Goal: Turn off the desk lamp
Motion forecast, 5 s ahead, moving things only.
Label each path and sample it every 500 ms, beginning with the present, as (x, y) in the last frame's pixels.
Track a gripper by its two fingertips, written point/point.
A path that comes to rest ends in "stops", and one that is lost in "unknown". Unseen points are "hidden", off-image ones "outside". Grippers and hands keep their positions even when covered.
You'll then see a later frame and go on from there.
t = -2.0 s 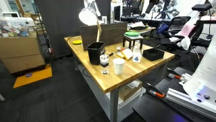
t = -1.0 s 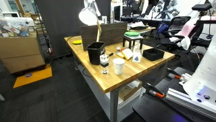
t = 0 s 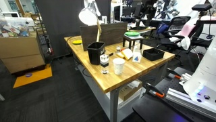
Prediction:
gripper: (146, 26)/(137, 27) (146, 27)/(138, 28) (138, 30)/(130, 32) (132, 31)/(125, 33) (132, 32)/(125, 35) (125, 35)/(119, 39) (123, 36)/(117, 40) (123, 36)/(117, 40) (119, 39)/(114, 43) (116, 42)/(111, 46) (116, 43)/(110, 46)

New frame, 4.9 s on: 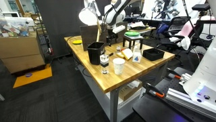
gripper: (116, 43)/(110, 46) (115, 43)/(110, 46) (114, 42)/(109, 46) (114, 45)/(109, 49) (113, 48)/(111, 50) (110, 50)/(110, 50) (110, 51)/(110, 51) (111, 53)/(111, 53) (111, 53)/(111, 53) (111, 53)/(111, 53) (112, 52)/(112, 52)

